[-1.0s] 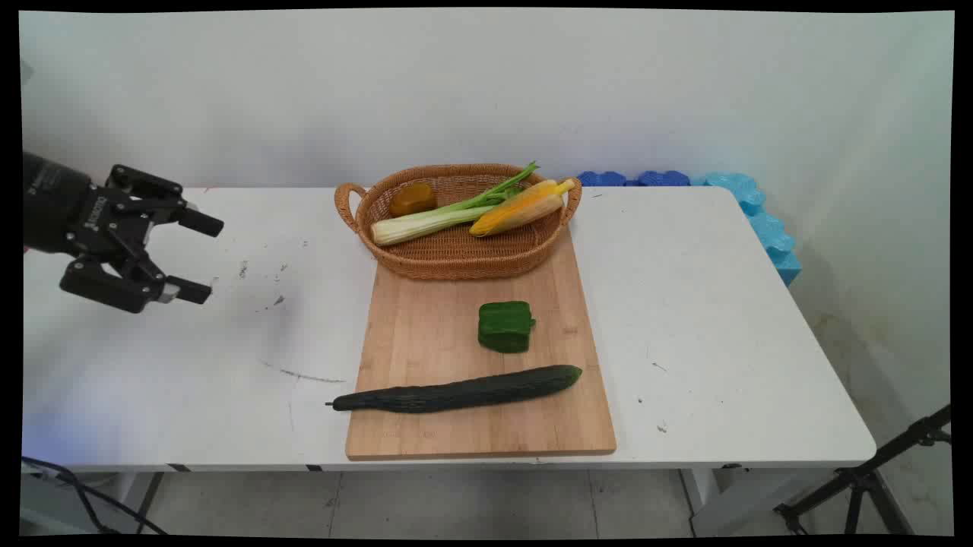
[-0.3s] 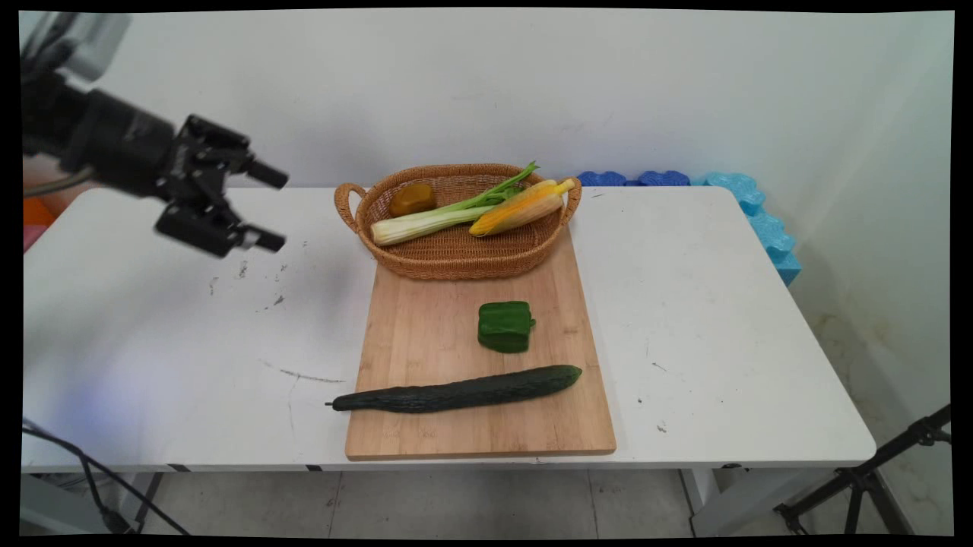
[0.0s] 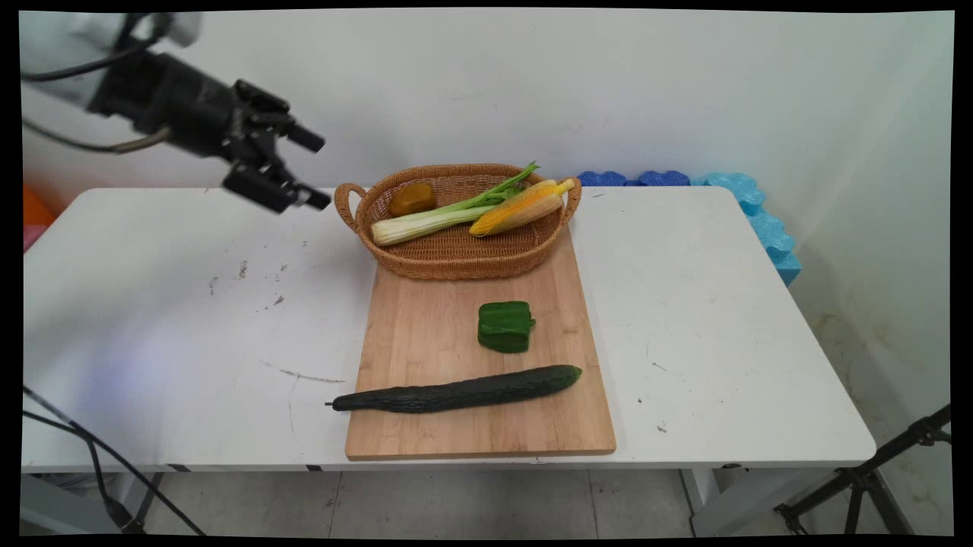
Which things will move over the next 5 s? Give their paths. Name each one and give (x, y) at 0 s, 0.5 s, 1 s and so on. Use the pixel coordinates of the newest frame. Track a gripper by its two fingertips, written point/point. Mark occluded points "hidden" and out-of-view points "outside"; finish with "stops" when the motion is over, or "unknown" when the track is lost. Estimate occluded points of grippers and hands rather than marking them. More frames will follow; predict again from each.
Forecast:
brown potato: (412, 199) (412, 199) (412, 199) (412, 199) (412, 199) (412, 199) (414, 198) (416, 198) (421, 179) (424, 165) (398, 226)
black robot gripper: (328, 204)/(322, 146) (371, 159)/(355, 109) (391, 153)/(369, 109) (402, 174)/(388, 149) (413, 194)/(404, 171) (421, 203)/(414, 180) (423, 202)/(416, 181) (424, 201)/(418, 181) (428, 183)/(422, 164) (430, 170)/(424, 151) (404, 230)/(399, 205)

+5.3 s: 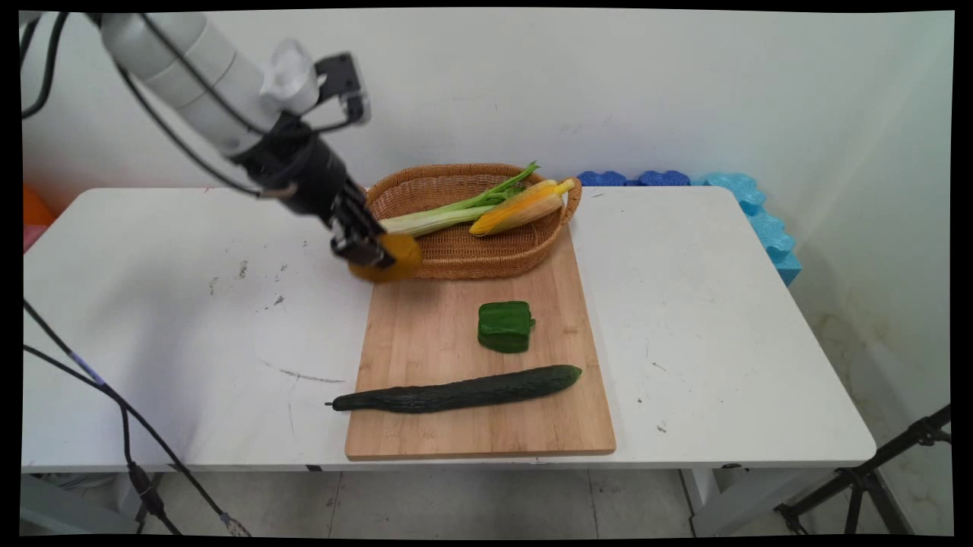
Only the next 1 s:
brown potato: (385, 258) (392, 316) (408, 333)
black robot gripper: (391, 263)/(386, 234) (398, 323)/(394, 294) (414, 341)/(410, 313)

